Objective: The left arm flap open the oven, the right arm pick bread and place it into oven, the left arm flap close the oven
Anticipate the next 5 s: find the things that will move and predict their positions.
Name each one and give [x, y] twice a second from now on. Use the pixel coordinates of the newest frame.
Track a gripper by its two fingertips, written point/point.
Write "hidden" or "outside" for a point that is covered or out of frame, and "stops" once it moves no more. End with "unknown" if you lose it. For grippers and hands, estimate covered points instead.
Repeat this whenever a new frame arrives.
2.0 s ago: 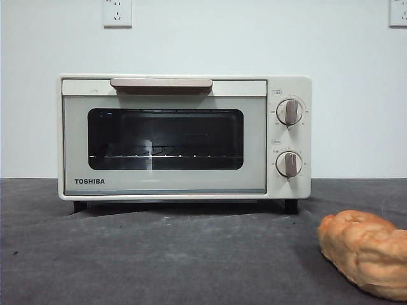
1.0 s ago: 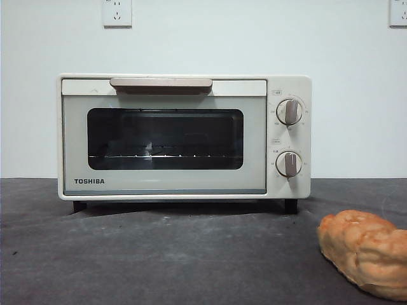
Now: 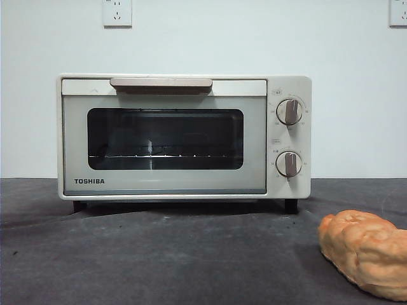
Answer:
golden bread loaf: [371, 255] [371, 255] [371, 255] [371, 255] [371, 255] [367, 241] [357, 148] [363, 45] [366, 29] stops
oven door with glass window: [165, 137] [165, 137] [165, 137] [165, 137] [165, 137] [165, 137] [165, 137] [165, 137] [163, 139] [159, 144] [156, 188]
left gripper: outside outside outside outside outside outside outside [133, 49]/[137, 44] [152, 86]/[156, 81] [158, 110]/[164, 106] [151, 131]/[159, 127]
right gripper: outside outside [393, 10]/[406, 35] [352, 129]/[404, 155] [330, 228]/[393, 222] [331, 232]/[372, 218] [320, 138]/[362, 132] [328, 42]/[373, 33] [334, 25]/[376, 18] stops

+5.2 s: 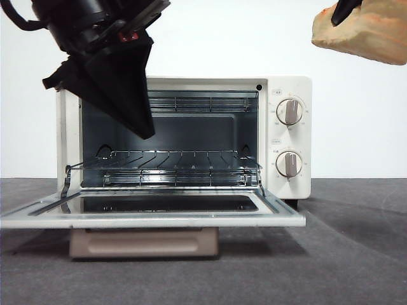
golden bread loaf: [366, 29] [322, 50] [208, 107] [177, 135] [177, 146] stops
left gripper: [145, 139]/[153, 134] [77, 83]/[84, 79] outside outside outside outside outside outside outside outside outside
right gripper: [334, 25]/[376, 18] [289, 45]/[339, 49] [184, 95]/[221, 106] [165, 121]/[194, 131] [162, 130]/[197, 144] [157, 103]/[211, 116] [177, 38]/[230, 59] [230, 0]/[268, 27] [263, 0]/[297, 22] [270, 0]/[303, 14] [275, 0]/[310, 23]

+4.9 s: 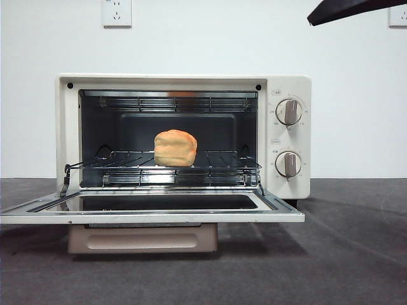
golden bread loaf: [176, 148] [176, 148] [176, 148] [177, 146] [180, 138] [181, 140] stops
oven door with glass window: [156, 210] [156, 210] [156, 210] [156, 200] [157, 164] [164, 136] stops
left gripper: outside outside [15, 222]/[19, 217] [29, 233]/[34, 227] [52, 186]/[56, 180] [70, 125]/[73, 119] [59, 90]/[62, 84] [18, 8]/[24, 3] outside outside outside
right gripper: [275, 0]/[309, 22] [277, 0]/[312, 25] [277, 0]/[312, 25] [277, 0]/[312, 25] [277, 0]/[312, 25] [277, 0]/[312, 25] [281, 0]/[315, 26] [282, 0]/[317, 23] [283, 0]/[318, 23] [279, 0]/[313, 18] [267, 0]/[301, 6]

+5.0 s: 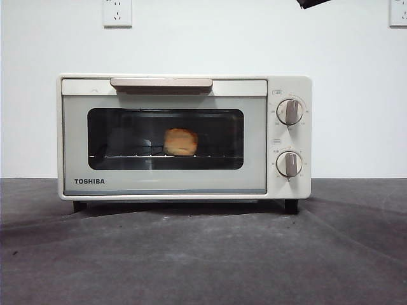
right gripper: [267, 0]/[301, 6] [267, 0]/[301, 6] [267, 0]/[301, 6] [267, 0]/[301, 6] [267, 0]/[301, 6] [267, 0]/[301, 6] [267, 0]/[301, 6] [267, 0]/[301, 6] [287, 0]/[322, 5] [336, 0]/[370, 2] outside

